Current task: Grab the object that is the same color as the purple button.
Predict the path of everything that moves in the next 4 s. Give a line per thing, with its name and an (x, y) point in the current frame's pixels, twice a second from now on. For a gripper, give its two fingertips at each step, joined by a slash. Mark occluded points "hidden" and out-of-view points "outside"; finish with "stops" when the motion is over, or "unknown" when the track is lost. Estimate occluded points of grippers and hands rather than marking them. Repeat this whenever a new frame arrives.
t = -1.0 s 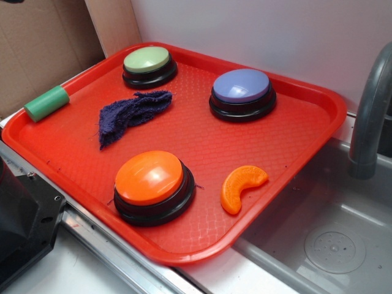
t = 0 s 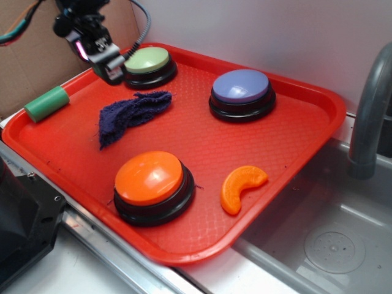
dark purple cloth: (130, 114) (130, 114) (129, 113) (121, 121) (116, 126) (116, 126) (114, 125) (109, 122) (107, 120)
robot's right gripper: (92, 62)/(115, 78) (114, 105)/(136, 123) (120, 113)/(140, 129) (97, 100)/(107, 107) (56, 37)/(64, 42) (92, 68)/(107, 81) (114, 118)/(132, 136) (120, 125)/(132, 138) (114, 127)/(122, 136)

